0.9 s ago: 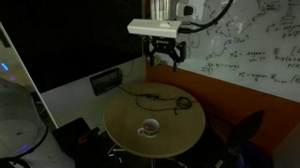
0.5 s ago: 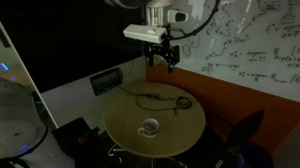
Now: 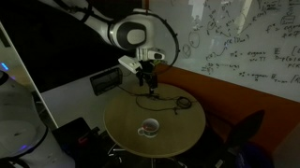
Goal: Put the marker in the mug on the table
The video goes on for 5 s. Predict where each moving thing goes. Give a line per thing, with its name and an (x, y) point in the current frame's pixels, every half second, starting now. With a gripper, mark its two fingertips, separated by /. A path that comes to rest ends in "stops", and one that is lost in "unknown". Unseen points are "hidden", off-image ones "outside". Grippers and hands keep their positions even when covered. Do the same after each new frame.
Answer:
orange marker: (148, 128) (148, 128) (148, 128) (148, 128) (148, 128) (148, 128) (148, 128) (149, 128) (150, 124) (146, 122) (141, 121)
gripper: (152, 93)/(142, 86) (150, 115)/(141, 107) (152, 115)/(144, 107) (151, 119)/(143, 111) (153, 126)/(146, 118) (153, 128)/(149, 123) (151, 130)/(147, 126) (148, 130)/(147, 128) (149, 126)/(148, 124) (144, 117)/(143, 115) (133, 117)/(131, 116)

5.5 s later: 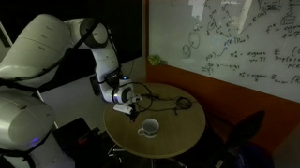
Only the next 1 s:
gripper: (134, 121)/(132, 120) (137, 119)/(135, 118) (142, 119)/(135, 115)

